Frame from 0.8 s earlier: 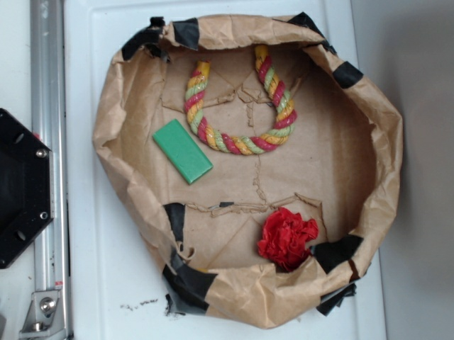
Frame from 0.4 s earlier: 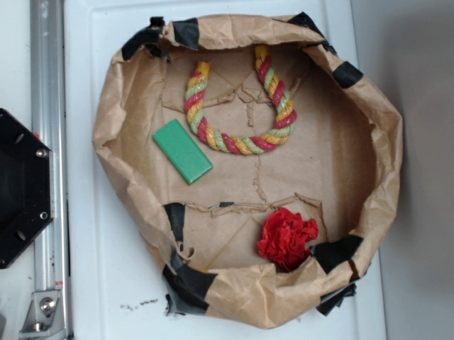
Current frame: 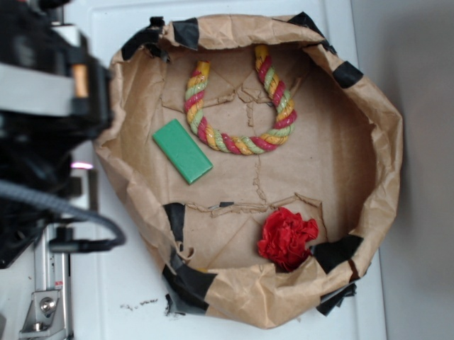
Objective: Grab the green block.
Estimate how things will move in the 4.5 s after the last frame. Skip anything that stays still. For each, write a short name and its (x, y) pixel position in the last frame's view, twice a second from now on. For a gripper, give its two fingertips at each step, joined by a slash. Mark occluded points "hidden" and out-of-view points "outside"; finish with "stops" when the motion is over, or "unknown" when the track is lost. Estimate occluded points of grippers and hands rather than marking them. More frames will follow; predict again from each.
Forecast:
green block: (182, 151) (182, 151) (182, 151) (182, 151) (186, 149) (191, 147) (196, 145) (193, 152) (193, 158) (215, 142)
multicolored twisted rope: (240, 105) (240, 105) (240, 105) (240, 105) (245, 105) (251, 105) (258, 106) stops
black robot gripper: (71, 60)/(67, 177) (109, 76)/(98, 175) (147, 91)/(128, 173) (185, 107)/(159, 170) (198, 111)/(172, 171) (203, 112)/(181, 171) (209, 113)/(190, 172) (202, 131)/(188, 172) (196, 140)/(186, 175) (206, 122)/(201, 161)

